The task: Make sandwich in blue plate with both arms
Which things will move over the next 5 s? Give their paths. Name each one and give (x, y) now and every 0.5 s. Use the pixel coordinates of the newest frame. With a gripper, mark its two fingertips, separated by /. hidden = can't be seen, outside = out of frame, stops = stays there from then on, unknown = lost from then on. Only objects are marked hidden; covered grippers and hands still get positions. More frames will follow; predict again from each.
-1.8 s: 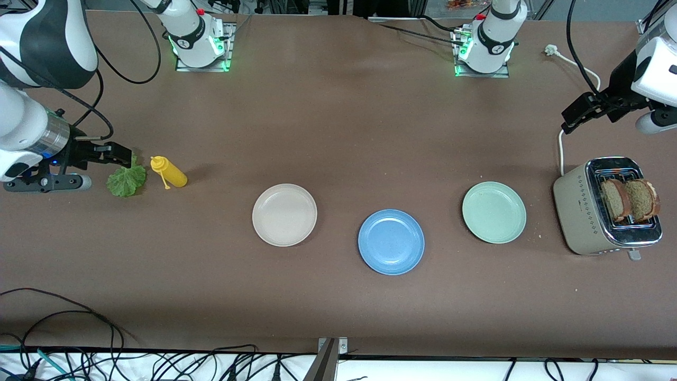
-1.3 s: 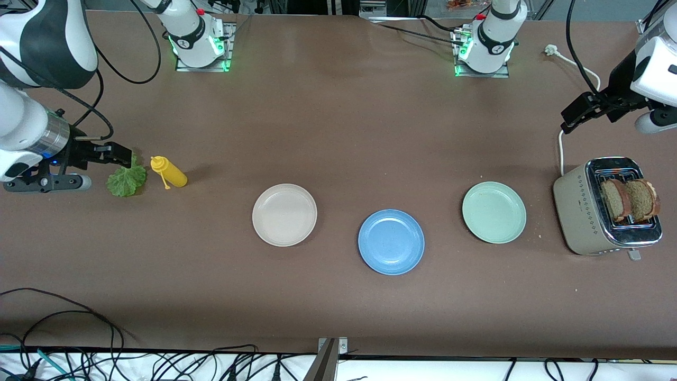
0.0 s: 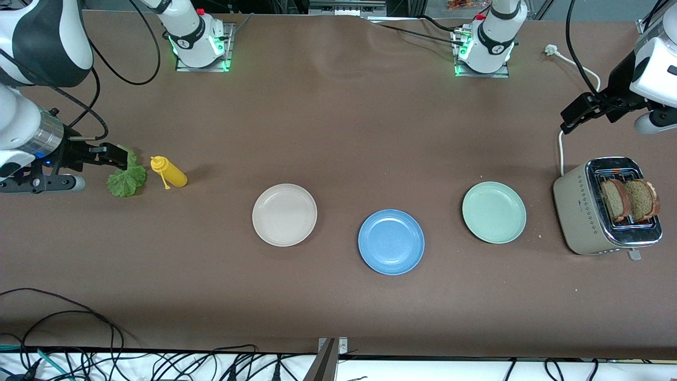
robot's left gripper: (565, 129)/(607, 119) (564, 129)/(606, 119) (564, 129)/(606, 119) (564, 129)/(606, 119) (564, 129)/(606, 119) (566, 139)/(607, 128) (576, 165)/(615, 155) (599, 178)/(636, 170) (606, 195)/(642, 189) (602, 194)/(635, 188) (603, 193)/(635, 189)

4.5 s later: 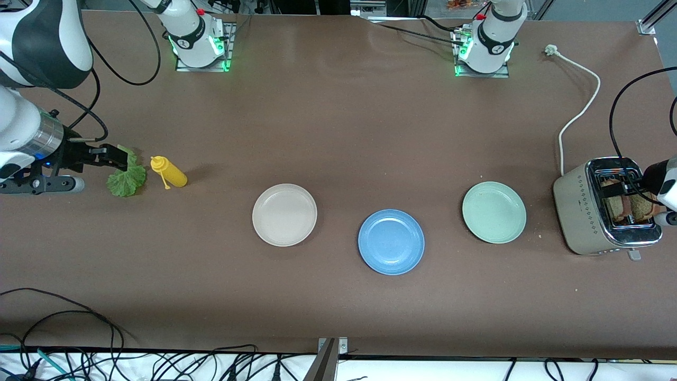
slice of brown bread: (613, 201) (613, 201) (613, 201) (612, 201) (614, 204) (624, 204) (636, 191) (564, 197) (483, 205) (415, 214) (400, 225)
robot's left gripper: (602, 194)/(635, 188) (603, 193)/(635, 189) (607, 193)/(629, 190) (615, 192)/(619, 192) (618, 196)/(621, 196) (635, 188)/(638, 188) (655, 171)/(659, 171) (562, 181)/(565, 182) (472, 192)/(475, 192) (421, 206)/(423, 206) (389, 221)/(391, 221)

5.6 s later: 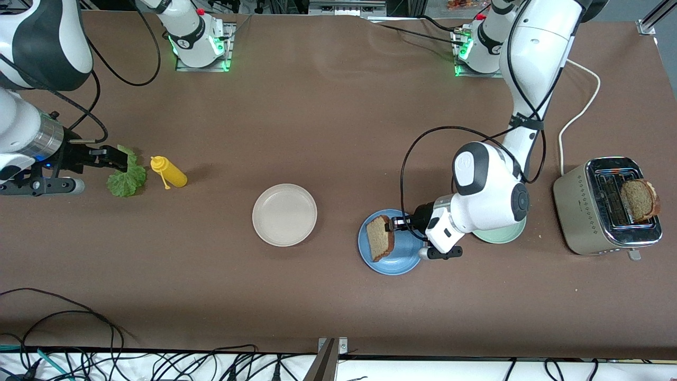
slice of brown bread: (380, 238) (385, 241) (391, 243) stops
robot's left gripper: (386, 227)/(388, 227) (393, 233)/(396, 233) (400, 240)/(419, 243) (418, 245)/(441, 247) (449, 236)/(475, 239) (513, 212)/(544, 217) (555, 159)/(596, 163) (561, 127)/(605, 129) (563, 121)/(608, 121) (564, 123)/(608, 123) (575, 121)/(621, 120)
robot's right gripper: (84, 170)/(124, 169) (84, 170)/(124, 169) (84, 170)/(124, 169) (84, 170)/(124, 169) (78, 173)/(117, 171) (68, 178)/(106, 175) (95, 179)/(127, 177) (102, 175)/(132, 172) (106, 172)/(135, 169) stops

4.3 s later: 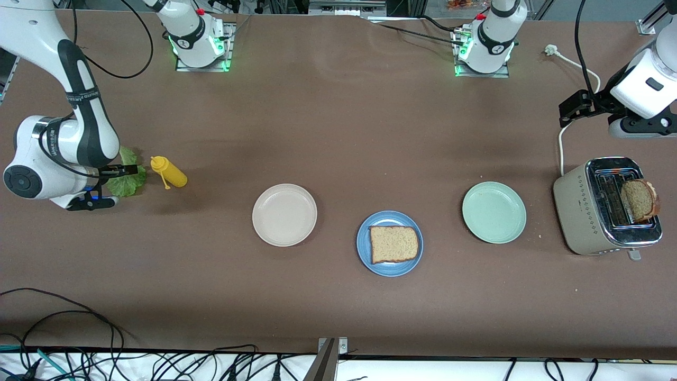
green lettuce leaf: (127, 176) (127, 176) (127, 176) (127, 177) (126, 178) (114, 183) (99, 189) (126, 198) (212, 209) (311, 228) (362, 240)
robot's left gripper: (563, 123)/(608, 122) (567, 123)/(612, 122) (574, 121)/(620, 120) (572, 121)/(617, 120) (572, 121)/(617, 120) (571, 121)/(617, 120) (571, 121)/(616, 121) (571, 122)/(617, 121) (574, 124)/(620, 123) (578, 126)/(624, 124) (582, 128)/(628, 126)
robot's right gripper: (105, 171)/(134, 169) (108, 171)/(136, 169) (112, 174)/(140, 173) (112, 173)/(133, 171) (123, 173)/(125, 172) (113, 175)/(114, 175) (94, 183)/(95, 183) (118, 189)/(118, 189) (203, 198)/(203, 197) (312, 217)/(312, 217) (362, 230)/(362, 230)

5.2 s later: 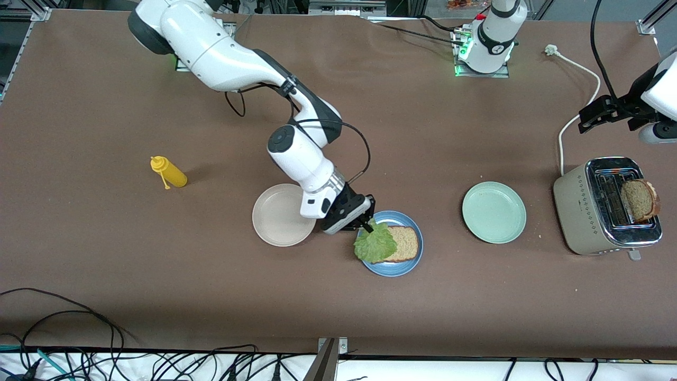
green lettuce leaf: (374, 242) (388, 236) stops
robot's right gripper: (369, 230)/(370, 229) (384, 224)/(384, 223) (383, 228)/(384, 228) (383, 230)/(388, 226) (372, 235)/(393, 219) (314, 240)/(344, 223) (221, 215)/(255, 202) (141, 195)/(176, 182) (124, 174)/(153, 157) (123, 177)/(139, 151) (135, 182)/(143, 154)

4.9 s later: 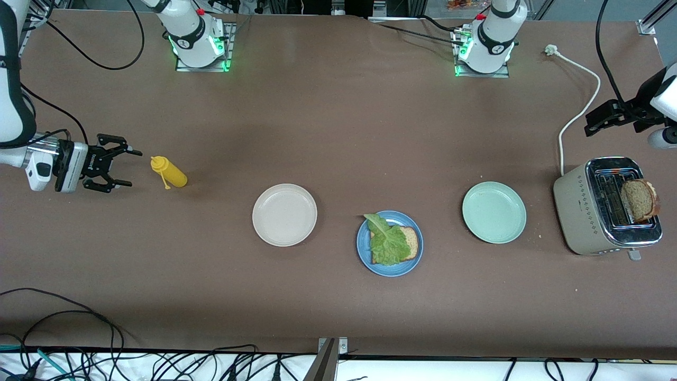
yellow mustard bottle: (169, 171) (169, 171) (169, 171) (169, 171) (170, 177) (177, 194) (225, 214) (284, 222) (327, 220) (338, 222) (336, 229)
robot's right gripper: (132, 183)/(142, 155) (147, 182)/(152, 154) (150, 179)/(153, 152) (162, 182)/(164, 156) (178, 182)/(179, 167) (177, 198)/(177, 189) (222, 213)/(223, 211) (291, 225)/(292, 223) (332, 221)/(333, 219) (342, 227)/(343, 226) (341, 234)/(341, 233)

